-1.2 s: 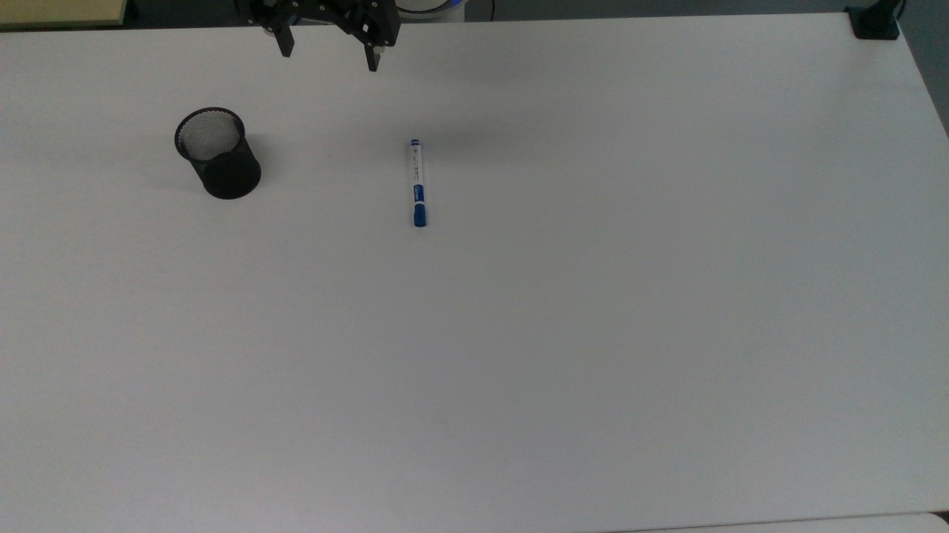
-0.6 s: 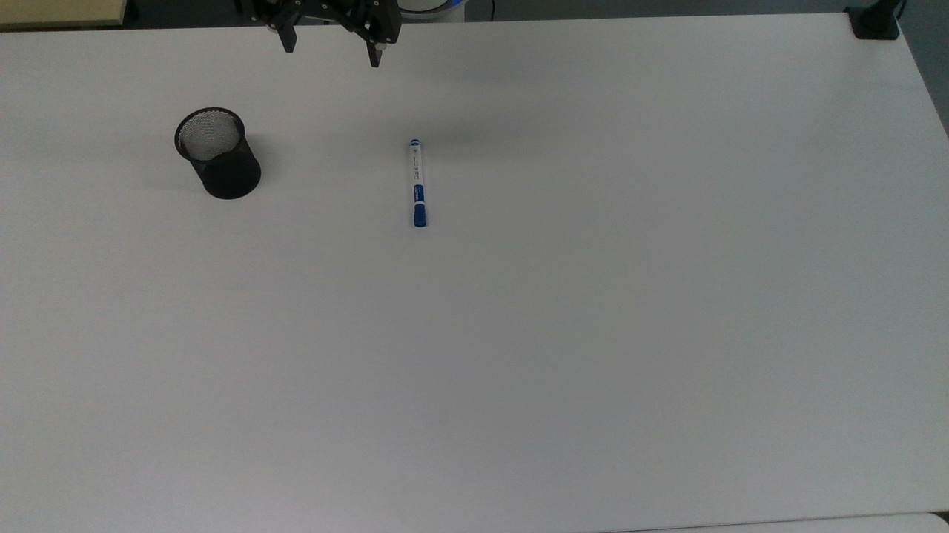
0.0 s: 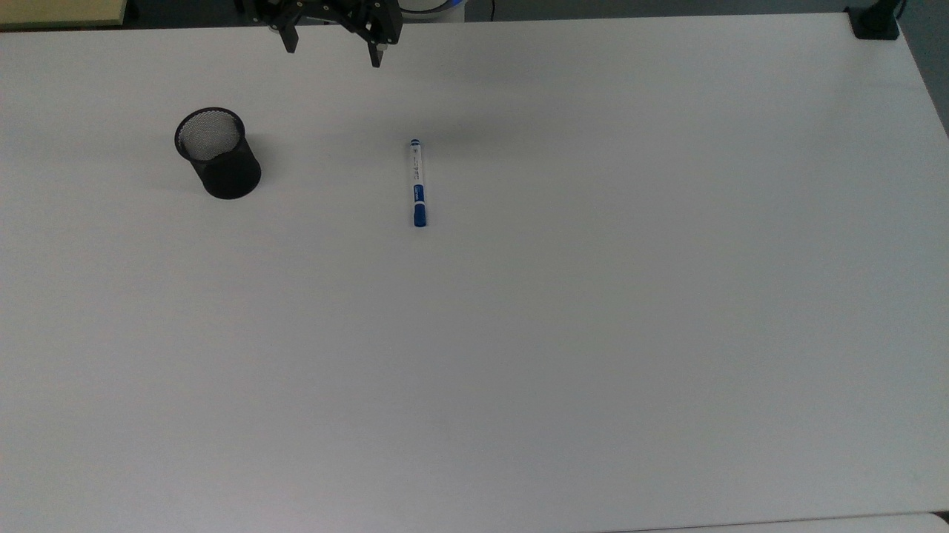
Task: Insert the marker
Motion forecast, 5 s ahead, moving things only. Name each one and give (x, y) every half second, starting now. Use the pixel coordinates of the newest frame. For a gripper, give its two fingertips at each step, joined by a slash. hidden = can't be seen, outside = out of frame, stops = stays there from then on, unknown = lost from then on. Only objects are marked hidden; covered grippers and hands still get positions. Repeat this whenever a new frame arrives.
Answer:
blue and white marker: (418, 184) (418, 184) (418, 184) (421, 183) (430, 184) (410, 173) (342, 146) (253, 127) (199, 130) (171, 144) (187, 153)
gripper: (299, 52)/(378, 65) (295, 69)/(372, 81) (361, 144)/(429, 144) (407, 185)/(460, 184) (426, 205)/(441, 205) (416, 210)/(432, 212) (331, 162)/(349, 166) (240, 139)/(258, 143) (173, 153)/(191, 158) (147, 160)/(164, 166) (170, 168)/(187, 174)

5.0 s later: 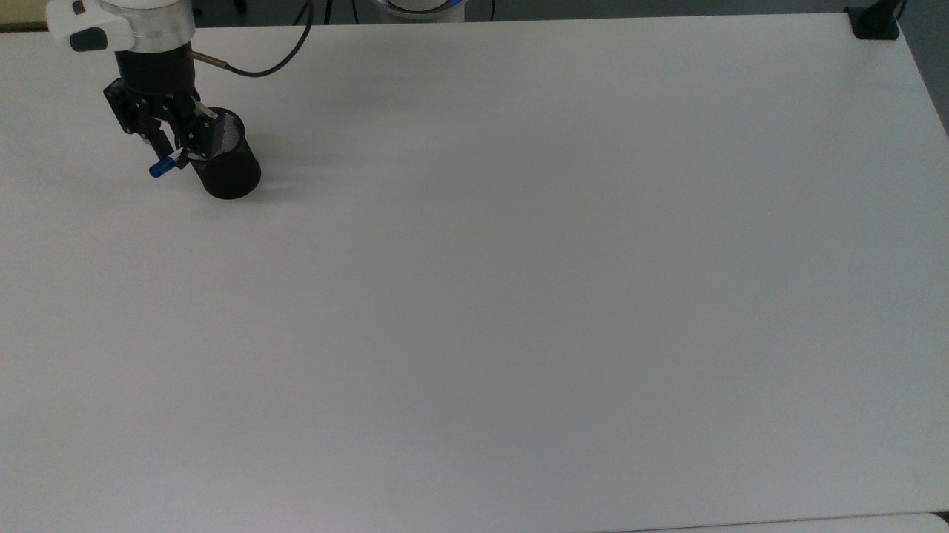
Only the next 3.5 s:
blue and white marker: (187, 152) (196, 156) (202, 151) stops
gripper: (170, 168)/(187, 174) (183, 174)/(199, 179) (169, 165)/(209, 177) (148, 148)/(214, 168) (168, 96)/(244, 111) (249, 57)/(330, 63) (285, 56)/(368, 58) (311, 62)/(393, 65)

